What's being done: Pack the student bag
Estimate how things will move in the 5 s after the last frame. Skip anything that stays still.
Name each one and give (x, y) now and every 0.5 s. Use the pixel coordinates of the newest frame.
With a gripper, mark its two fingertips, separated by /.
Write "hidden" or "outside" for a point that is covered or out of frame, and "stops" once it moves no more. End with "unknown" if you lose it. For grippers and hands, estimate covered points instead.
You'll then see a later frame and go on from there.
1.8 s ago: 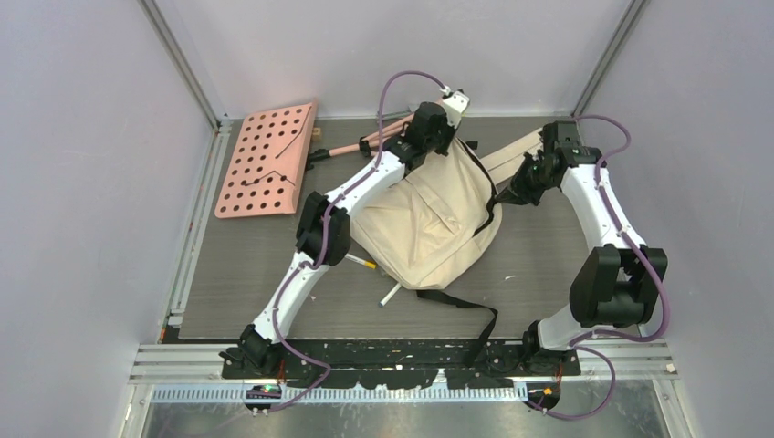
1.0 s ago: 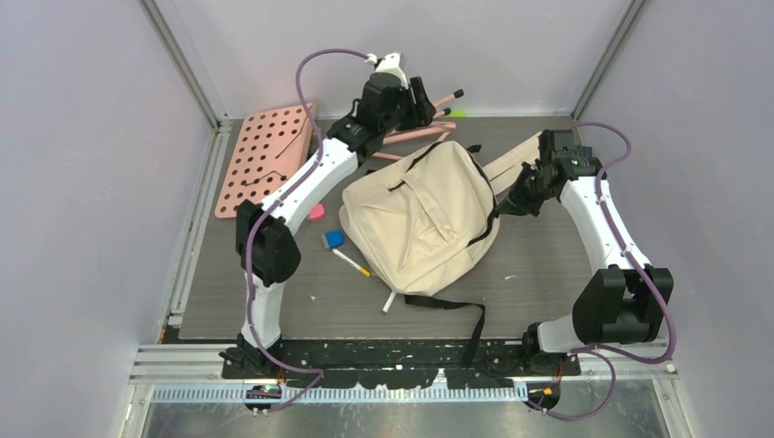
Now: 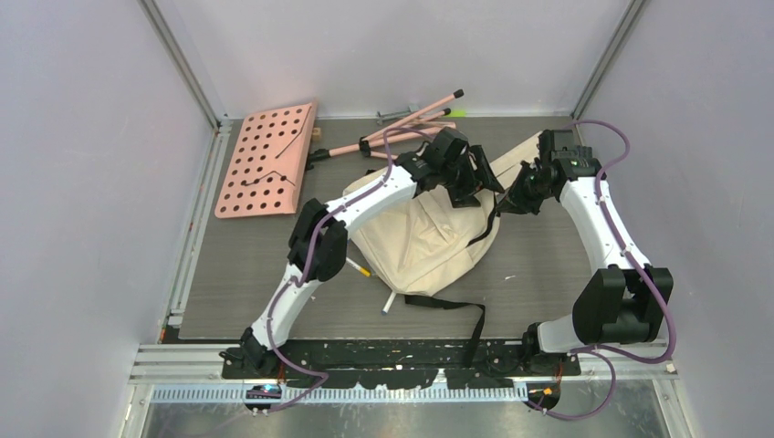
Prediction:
cream backpack: (424, 217) (438, 220) (444, 221) stops
robot's left gripper: (482, 205)/(504, 192) (502, 190)/(503, 190) (509, 185)/(510, 184) (476, 160)/(490, 154) (481, 167)/(496, 163) (482, 178)/(497, 174) (482, 177)/(497, 172) (481, 177)/(496, 172) (476, 183)/(491, 177) (478, 182)/(494, 176) (486, 194)/(502, 185)
robot's right gripper: (499, 208)/(499, 208) (508, 198)/(509, 199) (511, 202)/(512, 202) (511, 202)/(524, 209) (528, 215)/(549, 233) (527, 191)/(538, 207) (517, 189)/(526, 200) (496, 195)/(509, 205) (492, 197)/(498, 201) (505, 187)/(505, 187) (535, 183)/(553, 200)

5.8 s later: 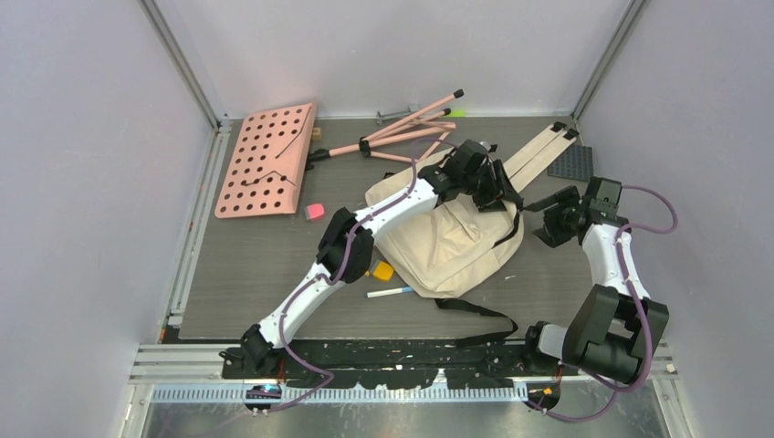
robot's left gripper: (508, 209)/(521, 201) (509, 208)/(513, 205) (501, 208)/(516, 199) (493, 197)/(510, 188) (501, 199)/(507, 195) (504, 198)/(504, 197) (512, 194)/(513, 194) (516, 194)/(517, 193) (503, 180)/(510, 176) (513, 158)/(525, 152) (509, 191)/(523, 184)
robot's right gripper: (526, 208)/(534, 230) (528, 197)/(534, 216) (524, 199)/(531, 213) (521, 204)/(528, 217) (522, 212)/(529, 226) (520, 212)/(522, 218) (532, 218)/(532, 218) (529, 228)/(529, 228) (531, 229)/(531, 229) (525, 230)/(525, 230) (524, 229)/(524, 229)

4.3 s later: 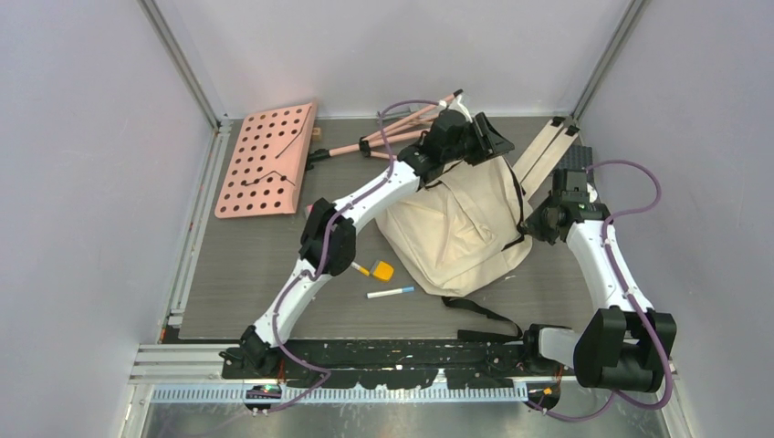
cream backpack: (458, 220) (458, 220) (458, 220) (458, 219) (461, 216) (463, 216) (467, 211) (467, 206) (463, 205) (457, 206) (447, 206)
robot's left gripper: (503, 154)/(514, 148) (514, 185)/(527, 178) (508, 198)/(525, 191) (520, 203)/(521, 202) (535, 178)/(535, 178) (537, 175)/(538, 174) (539, 163)/(540, 163) (535, 130)/(535, 130) (529, 137)/(530, 136) (522, 133)/(522, 133) (516, 136)/(516, 136)
robot's right gripper: (526, 230)/(526, 230) (524, 230)/(524, 230) (523, 230)/(523, 230) (522, 228)/(522, 228) (539, 208)/(539, 208) (529, 216)/(529, 216) (532, 209)/(532, 209) (519, 210)/(519, 210) (509, 213)/(509, 213) (500, 205)/(500, 205) (474, 214)/(474, 214)

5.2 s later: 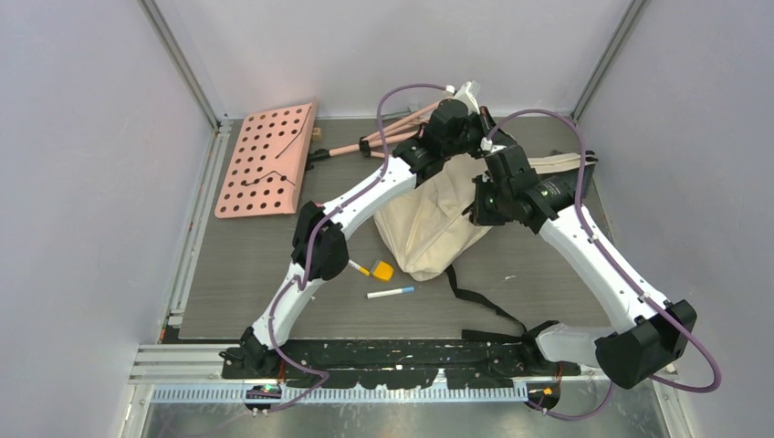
robot's left gripper: (514, 140)/(514, 140) (507, 142)/(508, 141) (504, 148)/(511, 146) (458, 154)/(477, 155) (370, 185)/(393, 180) (371, 203)/(386, 199) (382, 202)/(382, 201) stops
robot's right gripper: (471, 220)/(471, 220) (462, 213)/(489, 213) (511, 189)/(547, 198) (506, 185)/(539, 195) (461, 189)/(486, 192) (409, 170)/(429, 166) (407, 179)/(422, 169) (414, 182)/(422, 174) (416, 177)/(416, 177) (414, 176)/(414, 176) (425, 172)/(425, 172)

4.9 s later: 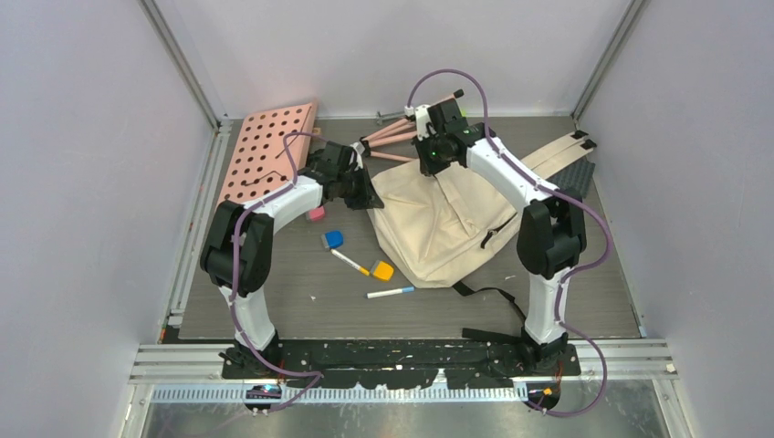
cream backpack: (449, 218) (448, 222) (454, 231) stops
robot's left gripper: (381, 205)/(382, 205) (379, 205)/(379, 204) (374, 200)/(387, 198) (394, 189)/(407, 201) (396, 188)/(408, 210) (401, 179)/(413, 208) (408, 197)/(414, 210) (412, 202)/(412, 202) (408, 195)/(412, 198) (426, 160)/(440, 161) (441, 195)/(457, 188)
robot's right gripper: (422, 171)/(422, 171) (436, 185)/(436, 185) (450, 191)/(450, 191) (449, 187)/(449, 187) (451, 187)/(451, 187) (453, 186)/(453, 186) (454, 190)/(454, 190) (463, 204)/(463, 204) (456, 213)/(456, 213) stops

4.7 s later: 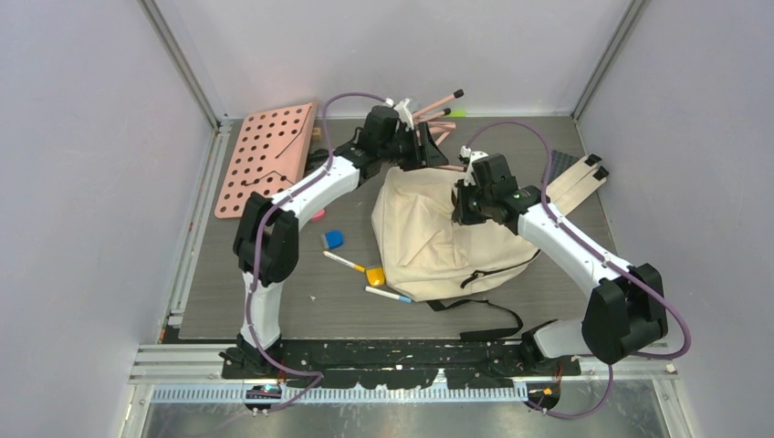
robot's left gripper: (435, 166)/(448, 163) (445, 201)/(463, 193) (454, 206)/(457, 205) (457, 194)/(458, 194) (454, 183)/(455, 183) (449, 174)/(450, 174) (448, 173)/(448, 173) (439, 170)/(443, 168) (418, 158)/(433, 156) (412, 172)/(428, 172) (433, 210)/(450, 216)
robot's right gripper: (454, 217)/(454, 217) (454, 218)/(454, 218) (454, 216)/(454, 216) (455, 216)/(455, 216) (454, 223)/(454, 223) (452, 241)/(452, 241) (454, 252)/(454, 252) (449, 225)/(465, 224) (446, 208)/(466, 206) (458, 200)/(464, 199) (483, 207)/(483, 207)

